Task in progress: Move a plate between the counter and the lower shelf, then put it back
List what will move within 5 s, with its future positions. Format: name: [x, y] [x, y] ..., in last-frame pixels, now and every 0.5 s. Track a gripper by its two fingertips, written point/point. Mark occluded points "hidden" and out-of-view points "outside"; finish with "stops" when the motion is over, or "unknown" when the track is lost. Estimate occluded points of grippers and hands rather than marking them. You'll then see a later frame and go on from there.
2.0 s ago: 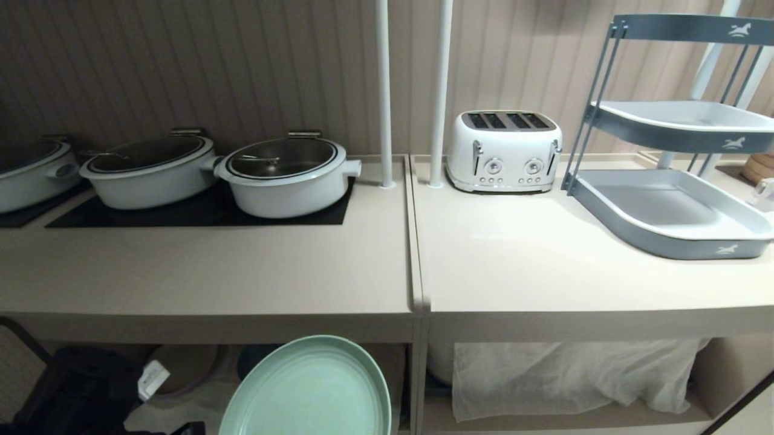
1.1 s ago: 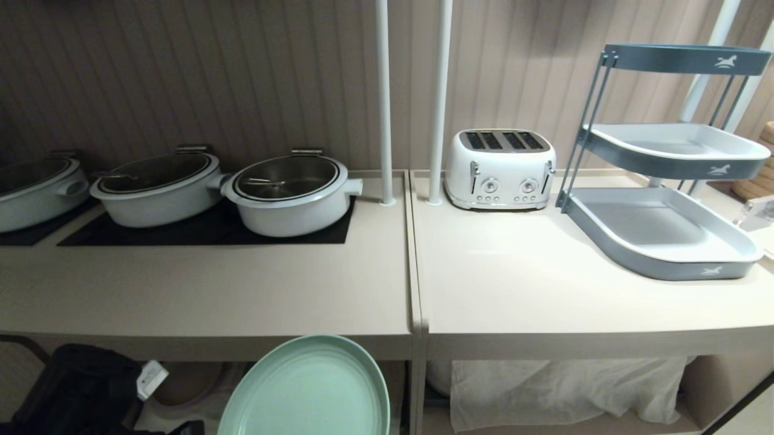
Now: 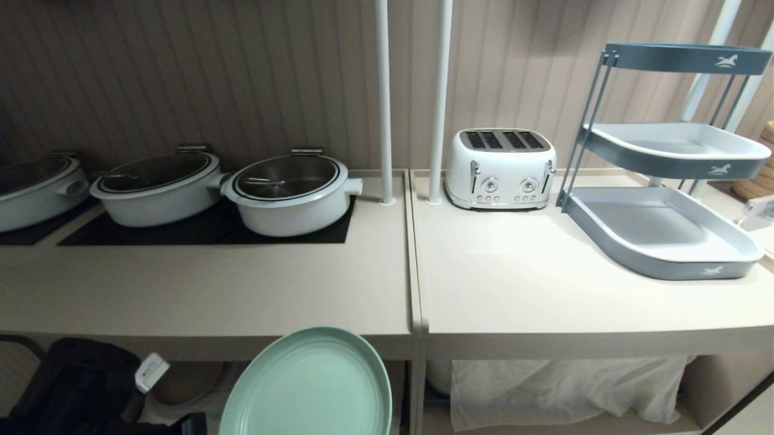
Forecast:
green plate: [306, 417] [306, 415] [306, 413] [307, 412] [306, 412] [306, 411] [305, 410] [303, 407] [302, 405] [300, 401] [294, 383]
robot's left gripper: outside outside outside outside outside outside outside outside outside outside [227, 425]/[229, 423]

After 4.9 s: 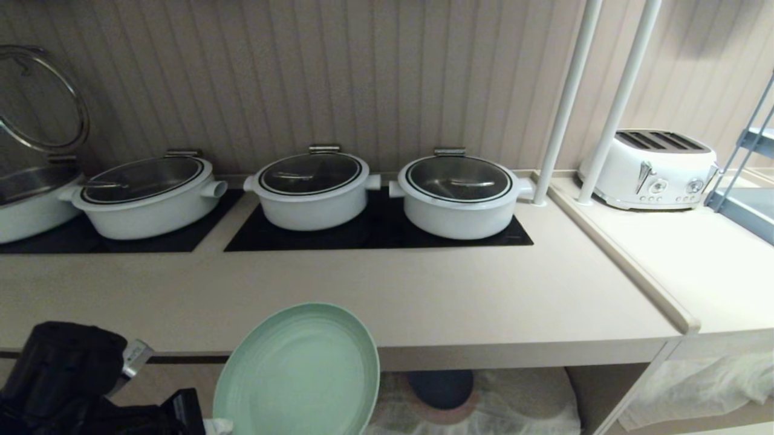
green plate: [296, 390] [281, 340] [259, 304] [270, 282] [272, 286] [270, 286] [271, 286] [274, 286] [275, 287] stops
robot's left gripper: [228, 429]/[230, 427] [218, 378]/[220, 376] [198, 341]/[200, 340] [216, 313]/[218, 312] [223, 315]/[225, 314] [226, 313]/[227, 311] [230, 319]/[231, 317] [234, 314]/[235, 313] [235, 315]/[237, 313] [237, 317]/[239, 316] [231, 324]/[247, 308]

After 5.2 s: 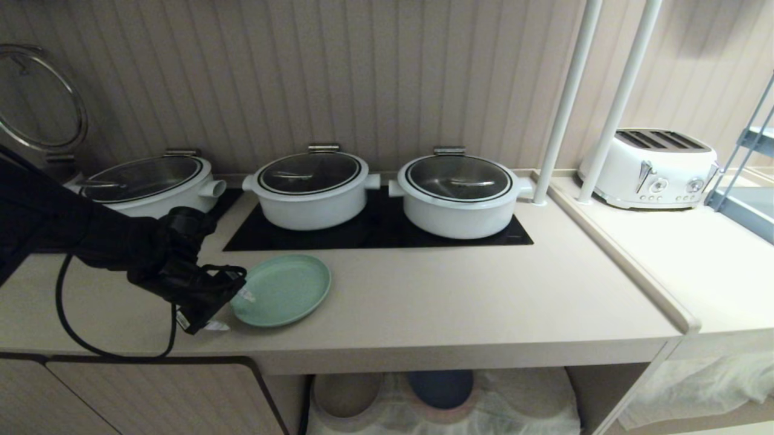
robot's left gripper: [227, 327]/[252, 302] [217, 321]/[252, 284] [203, 309]/[243, 267] [187, 305]/[229, 256] [172, 313]/[215, 262] [178, 297]/[180, 294] [150, 308]/[151, 307] [110, 312]/[112, 310] [68, 358]/[71, 358] outside outside

